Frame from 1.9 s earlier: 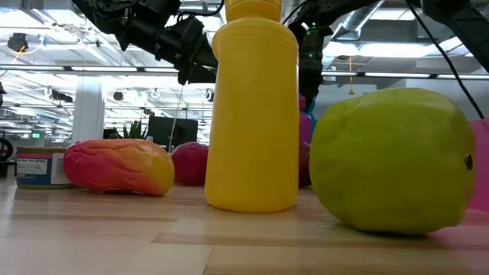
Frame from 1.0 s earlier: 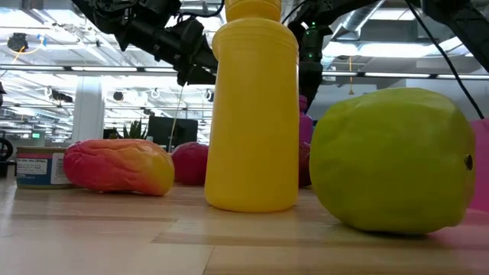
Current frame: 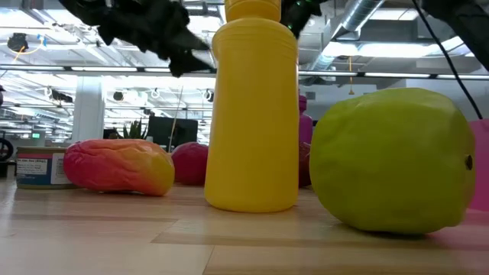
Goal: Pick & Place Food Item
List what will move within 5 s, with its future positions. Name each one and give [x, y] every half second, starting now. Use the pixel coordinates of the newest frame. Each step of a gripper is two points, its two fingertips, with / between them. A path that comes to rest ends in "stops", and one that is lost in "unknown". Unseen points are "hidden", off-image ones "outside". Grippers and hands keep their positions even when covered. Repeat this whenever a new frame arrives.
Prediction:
yellow water bottle: [252, 99] [252, 99] [252, 99] [252, 99] [252, 99] [252, 99] [252, 99] [252, 99] [252, 99] [254, 89] [245, 54]
robot's left gripper: [213, 66]/[208, 47] [197, 35]/[175, 6] [189, 38]/[170, 9] [188, 41]/[169, 12] [205, 30]/outside [231, 36]/outside [238, 34]/outside [267, 20]/outside [286, 23]/outside [283, 20]/outside outside
robot's right gripper: [257, 75]/[258, 80] outside outside outside outside outside outside outside outside stops

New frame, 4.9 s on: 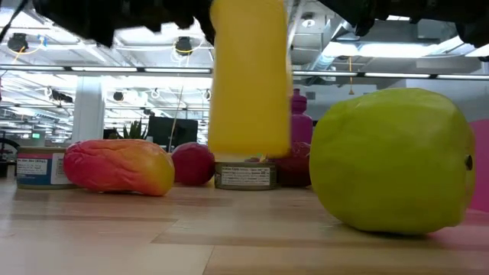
yellow water bottle: [249, 57] [230, 43] [232, 82] [229, 120] [225, 133] [223, 138] stops
robot's left gripper: outside outside [238, 53]/[245, 50] [235, 86]/[244, 84] [230, 94]/[240, 91] [227, 100]/[238, 97] [226, 105]/[236, 102] [225, 106]/[239, 102] [227, 105]/[241, 100] [224, 73]/[236, 66] [217, 30]/[222, 14]
robot's right gripper: outside outside outside outside outside outside outside outside outside outside/[313, 3] [309, 78]/[322, 87]

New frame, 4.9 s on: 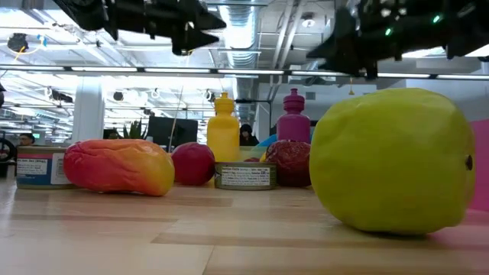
robot's left gripper: [219, 37]/[226, 24] [212, 19]/[215, 1] [209, 10]/outside [202, 1]/outside [203, 6]/outside [203, 7]/outside [203, 7]/outside [203, 8]/outside stops
robot's right gripper: [306, 61]/[317, 71] [314, 104]/[326, 117] [320, 118]/[332, 133] [318, 129]/[329, 144] [310, 136]/[316, 148] [311, 138]/[314, 143] [309, 136]/[309, 136] [305, 131]/[305, 131] [295, 113]/[295, 113] [331, 125]/[332, 126] [314, 132]/[329, 144]

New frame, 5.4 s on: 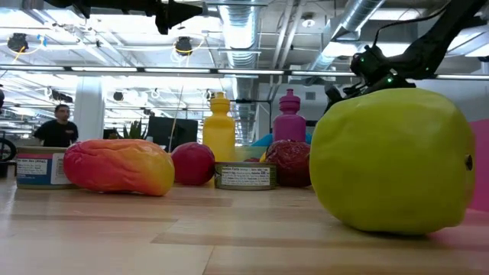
robot's right gripper: [313, 126]/[328, 142] [313, 134]/[326, 149] [307, 129]/[318, 144] [308, 131]/[315, 142] [309, 132]/[314, 140] [308, 131]/[308, 131] [310, 129]/[310, 129] [321, 141]/[321, 142] [311, 131]/[321, 142] [309, 124]/[321, 141] [300, 125]/[310, 143]

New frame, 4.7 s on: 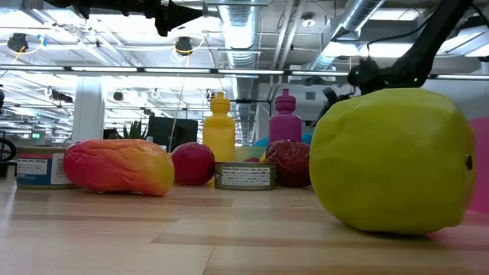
robot's right gripper: [306, 127]/[317, 145] [299, 128]/[310, 146] [298, 132]/[310, 150] [301, 136]/[311, 150] [303, 139]/[303, 140] [301, 137]/[303, 139] [299, 130]/[310, 147] [291, 131]/[304, 151] [284, 140]/[295, 159] [286, 140]/[288, 143] [285, 139]/[285, 139]

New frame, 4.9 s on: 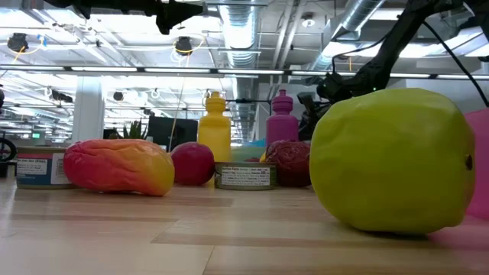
robot's left gripper: [203, 10]/outside [203, 10]/outside [203, 10]/outside [203, 11]/outside [203, 12]/outside [203, 12]/outside [203, 12]/outside [203, 12]/outside [203, 12]/outside [213, 35]/[211, 17] [220, 49]/[218, 32]
robot's right gripper: [285, 140]/[285, 140] [288, 104]/[288, 104] [307, 141]/[311, 144] [301, 128]/[308, 141] [298, 125]/[302, 138] [298, 138]/[304, 147] [296, 128]/[302, 142] [293, 131]/[299, 143] [288, 137]/[294, 149] [282, 114]/[289, 123] [293, 134]/[301, 144]

